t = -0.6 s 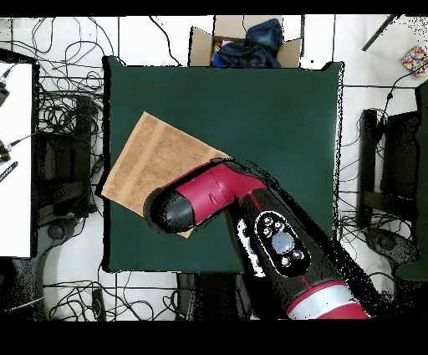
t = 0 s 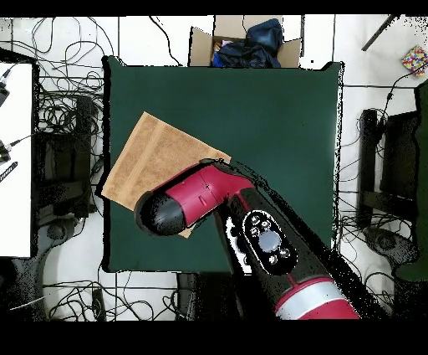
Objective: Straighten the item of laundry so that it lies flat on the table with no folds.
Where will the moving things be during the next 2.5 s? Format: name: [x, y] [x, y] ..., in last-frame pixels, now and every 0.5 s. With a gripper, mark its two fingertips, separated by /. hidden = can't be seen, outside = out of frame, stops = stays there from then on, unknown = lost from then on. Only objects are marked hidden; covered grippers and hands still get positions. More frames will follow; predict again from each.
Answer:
gripper: [179, 194]/[179, 194] [179, 194]/[179, 194] [179, 194]/[179, 194] [179, 194]/[179, 194] [178, 199]/[178, 199] [180, 203]/[180, 203]

